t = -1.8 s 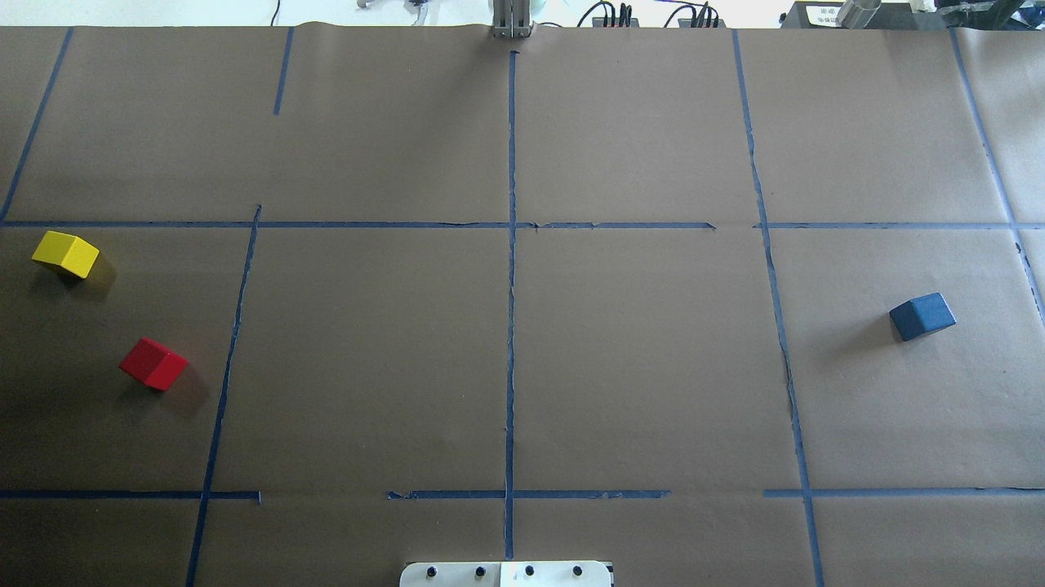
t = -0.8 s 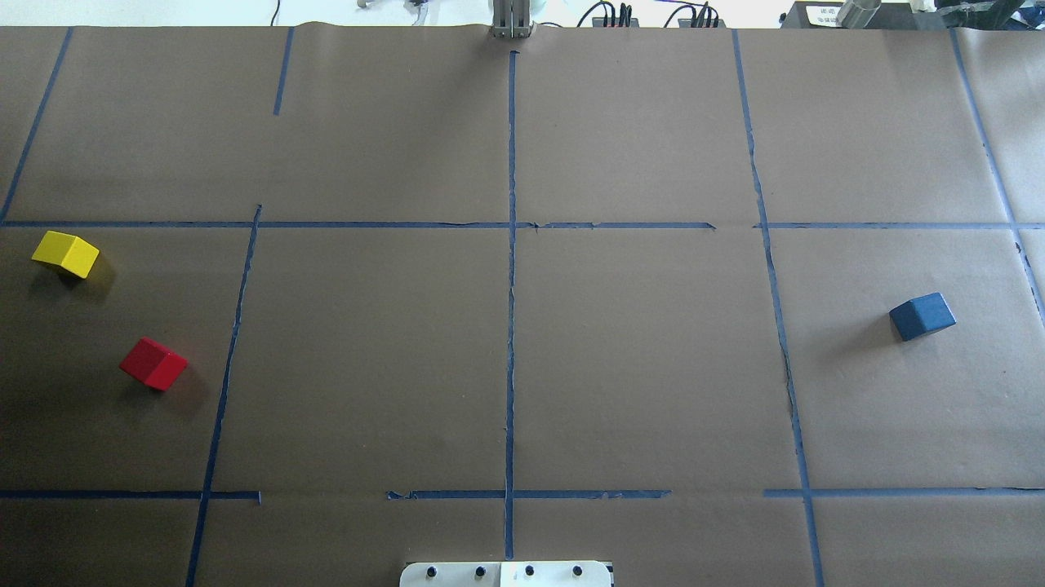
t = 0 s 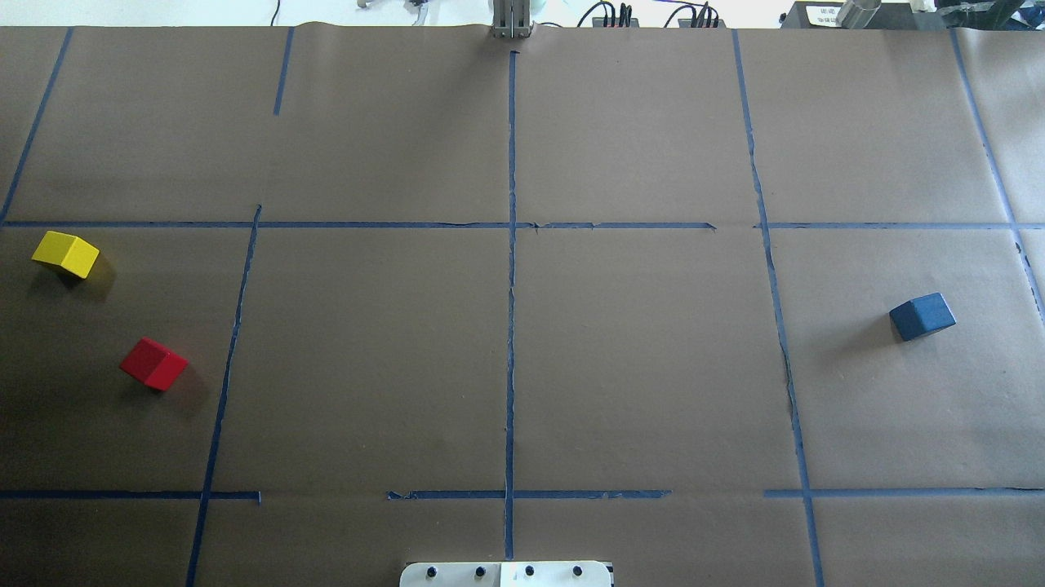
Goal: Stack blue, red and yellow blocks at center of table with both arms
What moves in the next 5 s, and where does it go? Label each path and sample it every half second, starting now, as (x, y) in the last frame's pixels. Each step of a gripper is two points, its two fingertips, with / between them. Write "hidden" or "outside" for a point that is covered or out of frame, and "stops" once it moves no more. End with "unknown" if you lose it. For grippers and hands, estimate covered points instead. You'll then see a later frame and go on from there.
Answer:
blue block: (923, 316) (923, 316) (923, 316) (923, 316) (909, 313) (890, 307) (799, 296) (567, 274) (526, 274) (518, 284) (513, 289)
robot's right gripper: outside (986, 286)/(1038, 271) (933, 309)/(982, 288) (917, 315)/(967, 296) (908, 328)/(954, 313) (862, 310)/(892, 301) (684, 293)/(717, 288) (557, 275)/(591, 277) (512, 270)/(546, 276) (503, 284)/(537, 288) (487, 288)/(535, 290)

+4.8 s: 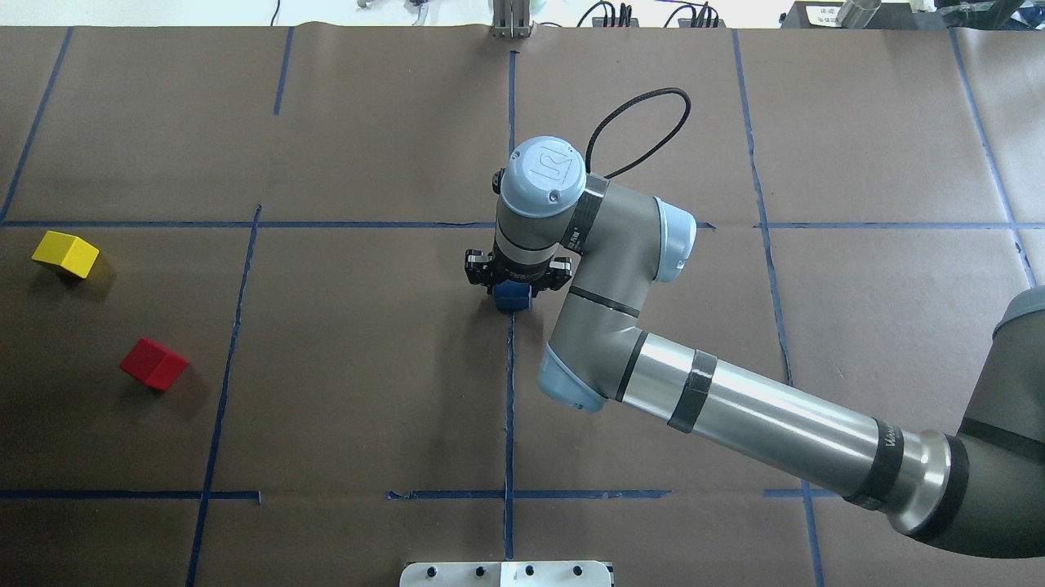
red block: (154, 364) (154, 364) (154, 364) (154, 364) (154, 364) (154, 364) (155, 364) (160, 367) (227, 336) (382, 316) (465, 299)
robot's left gripper: outside outside outside (46, 302)/(86, 332) (118, 323)/(161, 353) (128, 338)/(172, 368) (134, 352)/(175, 381) (159, 356)/(184, 374) (260, 316)/(290, 328) (398, 315)/(434, 320) (464, 295)/(502, 299)
robot's right gripper: (496, 288)/(532, 291) (486, 269)/(546, 269) (598, 203)/(664, 212) (734, 214)/(800, 222) (761, 223)/(828, 230) (763, 223)/(829, 231) (763, 224)/(830, 231) (777, 234)/(844, 242) (829, 238)/(898, 251) (868, 220)/(936, 239) (874, 222)/(943, 242)

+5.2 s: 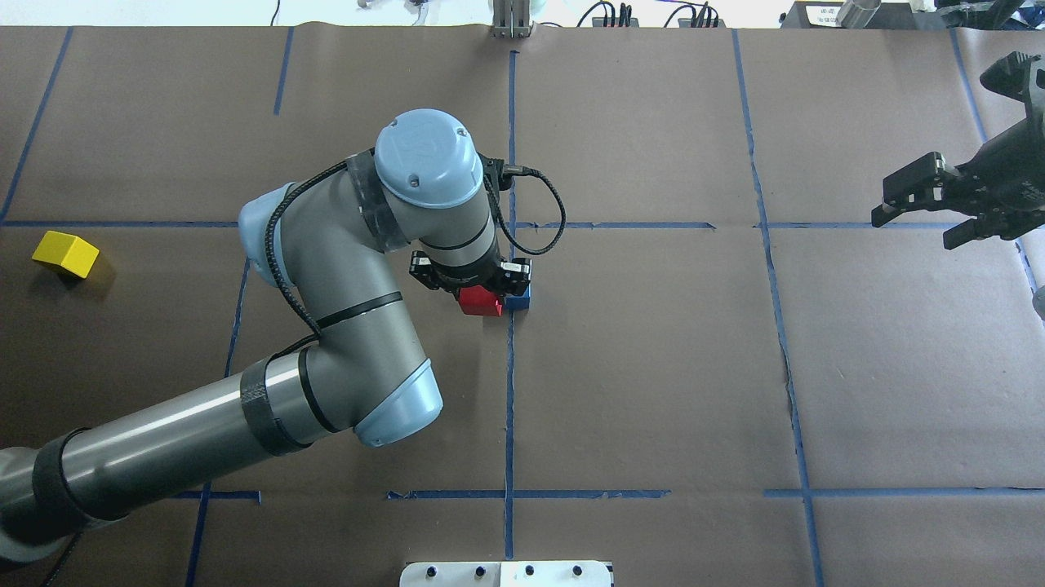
red block: (480, 293) (505, 284) (511, 277) stops
robot's left gripper: (472, 294)/(510, 296) (487, 289)/(525, 289) (494, 282)/(530, 282) (492, 283)/(529, 282) (492, 282)/(529, 282) (494, 278)/(530, 278) (494, 278)/(531, 278) (485, 275)/(544, 276) (441, 255)/(509, 254) (225, 199)/(290, 214) (51, 196)/(110, 217)

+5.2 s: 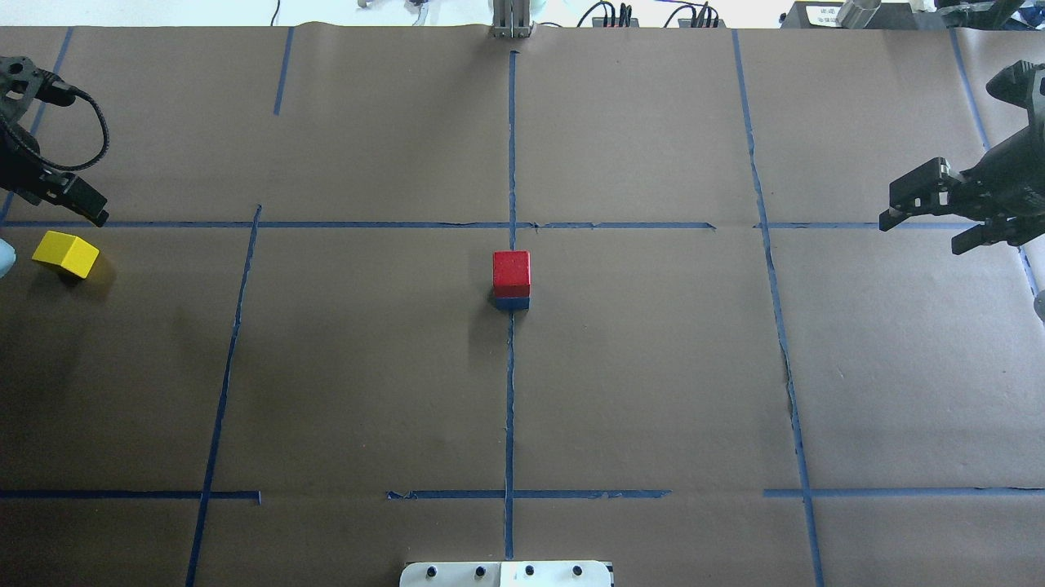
yellow block: (65, 253) (65, 253) (65, 253) (65, 253) (65, 253) (90, 235) (198, 199) (403, 254) (449, 254) (496, 254) (511, 253)
robot's left gripper: (41, 202)/(100, 221) (37, 224)/(94, 235) (29, 237)/(83, 250) (28, 244)/(81, 256) (36, 249)/(82, 259) (75, 232)/(106, 238) (217, 206)/(254, 208) (408, 256)/(449, 253) (483, 249)/(524, 245) (490, 261)/(530, 258) (492, 255)/(532, 254)

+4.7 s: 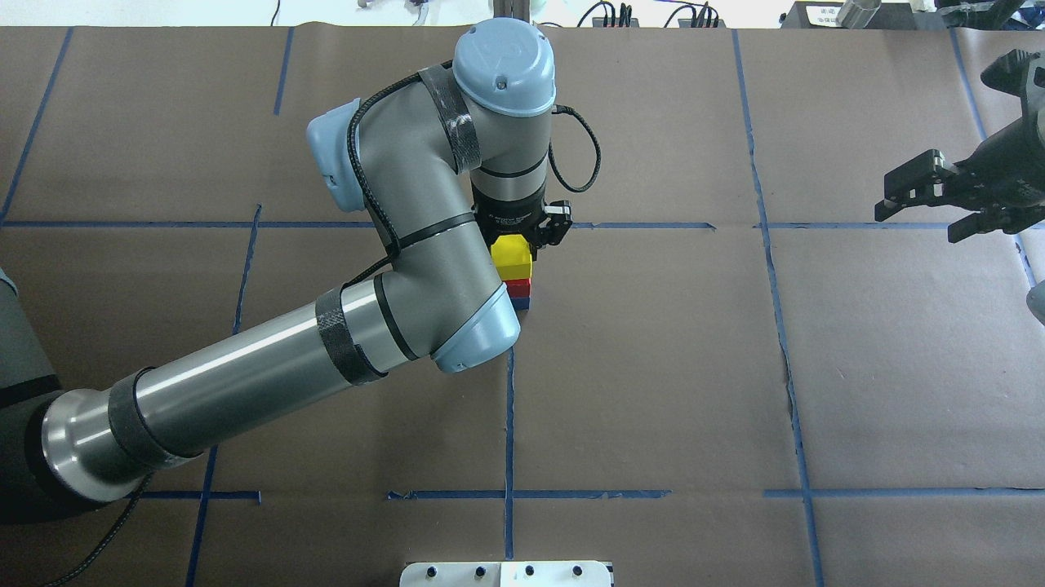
robot's left gripper: (491, 259)/(530, 257) (492, 255)/(531, 254) (492, 259)/(531, 258) (495, 262)/(534, 261) (495, 261)/(534, 261) (489, 263)/(528, 262) (491, 263)/(530, 262) (493, 261)/(532, 260) (483, 253)/(549, 251) (461, 242)/(533, 239) (326, 245)/(397, 251)
robot's right gripper: (878, 216)/(948, 235) (878, 216)/(948, 235) (879, 216)/(948, 235) (879, 216)/(948, 235) (878, 216)/(948, 235) (878, 217)/(948, 235) (878, 217)/(947, 236) (878, 217)/(947, 236) (878, 216)/(947, 236) (878, 217)/(948, 236) (913, 207)/(983, 227)

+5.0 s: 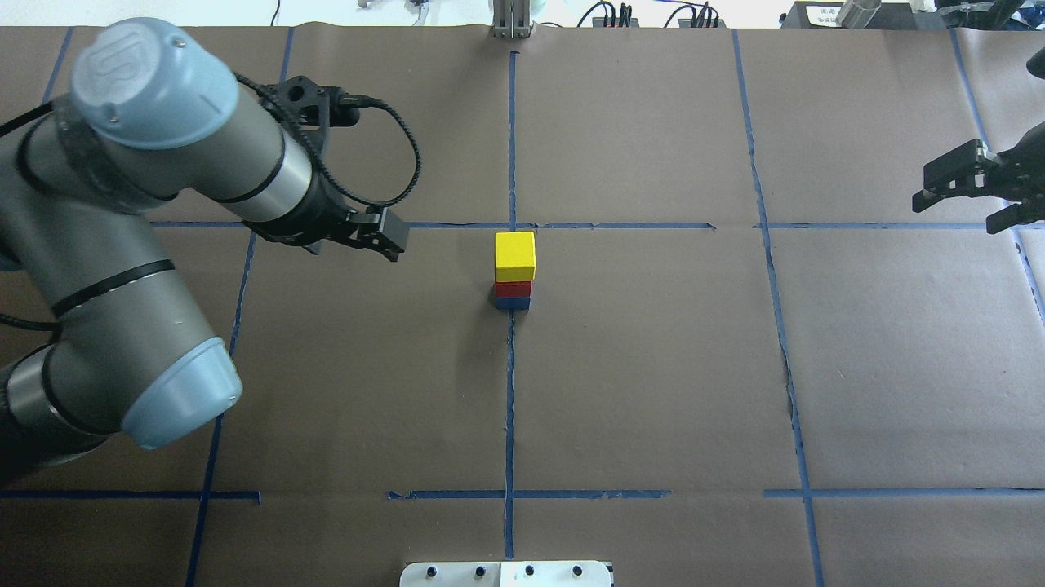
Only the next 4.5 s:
robot's left gripper: (326, 245)/(397, 251) (116, 242)/(179, 266) outside outside outside outside outside outside stops
robot's right gripper: (913, 207)/(983, 227) (1011, 215)/outside outside outside outside outside outside outside stops

